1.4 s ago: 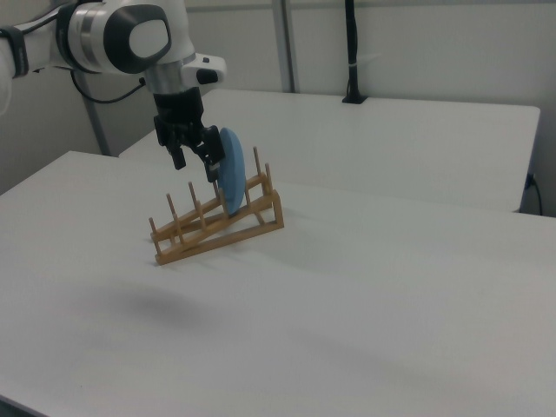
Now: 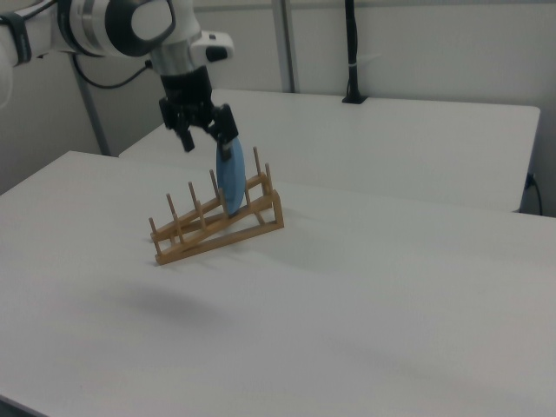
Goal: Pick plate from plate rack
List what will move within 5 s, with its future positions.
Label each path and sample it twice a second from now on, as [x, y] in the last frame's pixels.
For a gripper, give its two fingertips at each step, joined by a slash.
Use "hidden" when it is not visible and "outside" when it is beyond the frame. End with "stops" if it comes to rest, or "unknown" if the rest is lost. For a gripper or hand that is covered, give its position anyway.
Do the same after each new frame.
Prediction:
blue plate: [231, 171] [231, 171] [231, 171] [231, 172] [231, 171] [229, 151] [226, 130] [226, 125] [236, 178] [247, 231] [257, 269]
gripper: [225, 159]/[190, 150] [266, 119]/[238, 122] [233, 105]/[209, 113] [239, 126]/[221, 136] [236, 137]/[224, 145] [234, 137]/[231, 139] [235, 125]/[233, 127] [232, 75]/[230, 77] [268, 117]/[265, 116] [284, 222]/[282, 220] [292, 282]/[290, 281]

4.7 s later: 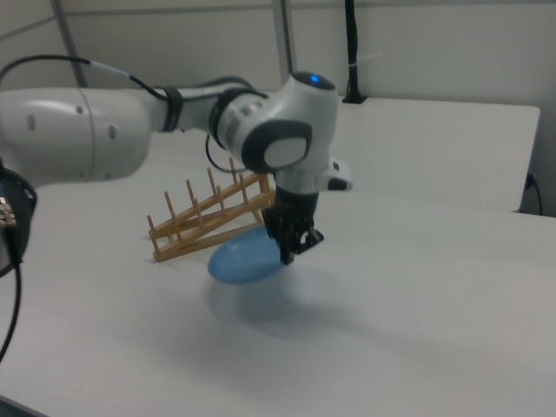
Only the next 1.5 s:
blue plate: [251, 254] [261, 279] stops
gripper: [285, 260]/[282, 258] [297, 294]/[293, 293] [319, 272]/[289, 259] [238, 179]/[203, 171]

